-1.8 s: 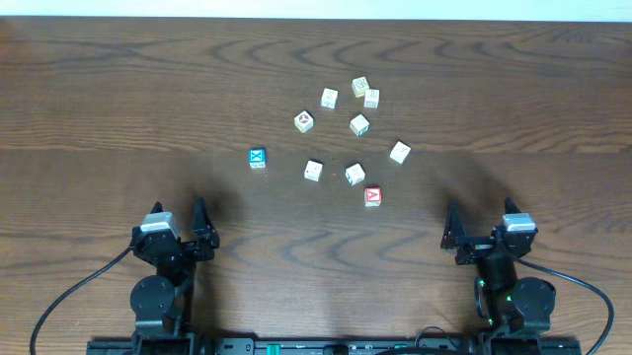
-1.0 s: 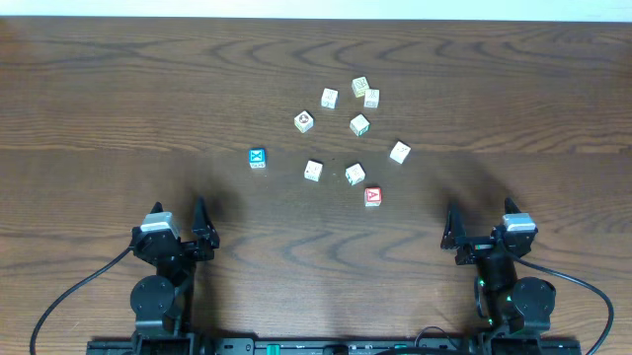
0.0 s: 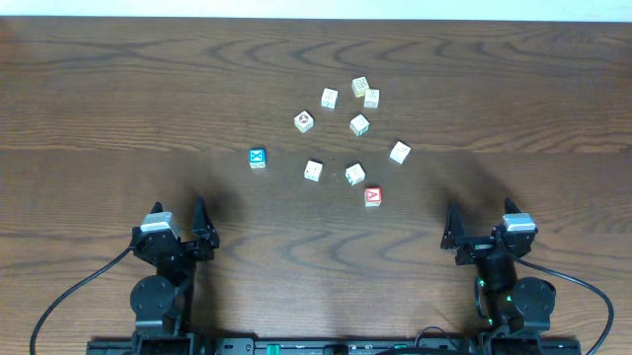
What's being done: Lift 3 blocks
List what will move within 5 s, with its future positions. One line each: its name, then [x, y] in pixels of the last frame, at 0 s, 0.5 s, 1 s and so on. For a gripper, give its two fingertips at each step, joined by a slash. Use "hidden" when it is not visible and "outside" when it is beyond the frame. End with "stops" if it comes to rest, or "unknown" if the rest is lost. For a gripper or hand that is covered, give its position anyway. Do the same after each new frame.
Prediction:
robot's right gripper: [451, 203]/[503, 201] [451, 203]/[503, 201] [451, 203]/[503, 201] [451, 203]/[503, 201] [451, 203]/[503, 201] [438, 208]/[488, 198] [438, 206]/[489, 194] [440, 182]/[489, 176] [431, 161]/[476, 158] [416, 151]/[463, 155] [397, 133]/[433, 151]

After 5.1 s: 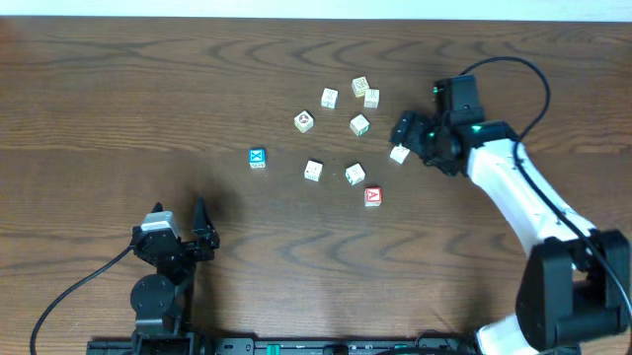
robot's right gripper: [393, 132]/[428, 151] [394, 140]/[425, 159] [393, 137]/[423, 155] [391, 142]/[410, 151] [396, 152]/[409, 156] [396, 165]/[407, 166] [405, 181]/[416, 182] [386, 185]/[403, 185] [388, 196]/[405, 196] [387, 198]/[401, 198] [387, 201]/[403, 201]

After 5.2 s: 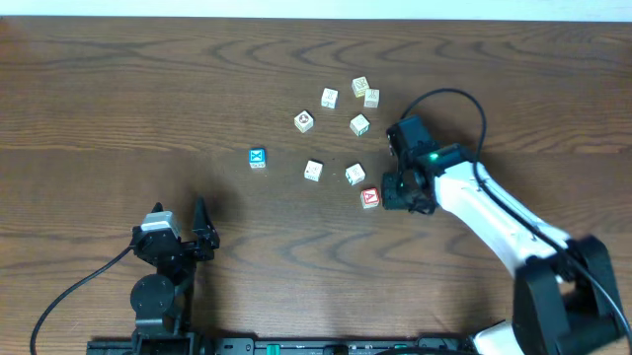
white block with green letter: [355, 175] [355, 175] hidden hidden [347, 178] [342, 183] [336, 184] [318, 173] hidden hidden hidden
white picture block: [313, 171] [313, 171] [313, 171] [313, 171] [313, 171] [313, 171] [307, 166] [287, 154] stops
robot's right gripper: [387, 194]/[408, 194] [362, 162]/[400, 155] [351, 176]/[377, 164] [343, 185]/[359, 175] [348, 181]/[357, 176] [342, 188]/[350, 184] [347, 202]/[355, 199] [337, 215]/[349, 210] [316, 194]/[349, 180] [295, 156]/[330, 150] [311, 165]/[331, 166]

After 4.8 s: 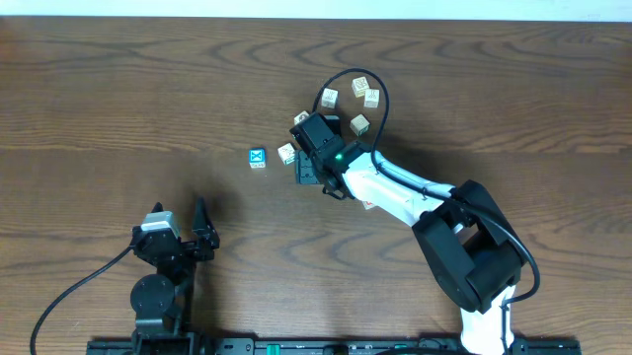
robot's left gripper: [161, 205]/[199, 199] [161, 205]/[199, 199] [161, 205]/[199, 199] [161, 205]/[199, 199] [161, 205]/[199, 199] [161, 205]/[199, 199] [161, 205]/[199, 199] [153, 199]/[192, 193] [147, 218]/[194, 219] [136, 252]/[187, 256] [183, 198]/[222, 197]
robot's right gripper: [304, 165]/[332, 165] [320, 171]/[335, 172] [329, 178]/[340, 178] [347, 183]/[360, 182] [347, 191]/[362, 190] [349, 197]/[364, 195] [362, 184]/[363, 184] [470, 130]/[470, 130] [510, 212]/[513, 212] [459, 216]/[467, 218] [443, 197]/[445, 197]

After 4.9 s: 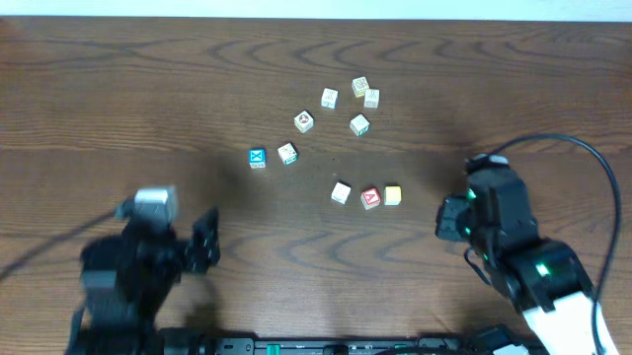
robot's left gripper: [173, 209]/[215, 210] [216, 196]/[252, 196] [198, 211]/[237, 220] [210, 224]/[213, 224] [234, 200]/[236, 201] [258, 178]/[260, 178] [290, 179]/[291, 180] [298, 181]/[299, 181] [304, 176]/[306, 176] [315, 181]/[317, 181] [326, 189]/[327, 189]
robot's right gripper: [447, 200]/[454, 201] [444, 195]/[444, 195] [477, 201]/[477, 201] [482, 223]/[482, 223] [456, 223]/[459, 224] [435, 212]/[435, 212] [423, 212]/[425, 212] [418, 206]/[420, 206] [404, 201]/[407, 201] [395, 199]/[397, 199] [390, 207]/[390, 207]

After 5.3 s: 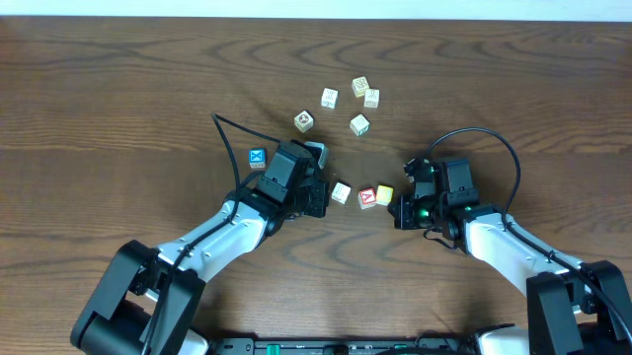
robot's left gripper: [326, 189]/[327, 189] [318, 190]/[320, 190] [322, 188]/[323, 189] [328, 191]/[329, 192] [334, 195]/[335, 195] [344, 201]/[345, 201] [342, 204]/[343, 204] [343, 196]/[344, 197] stops
robot's right gripper: [390, 207]/[391, 207] [395, 209]/[395, 209] [403, 201]/[405, 201] [397, 198]/[399, 198] [394, 199]/[396, 199] [386, 197]/[389, 196] [391, 205]/[391, 205] stops

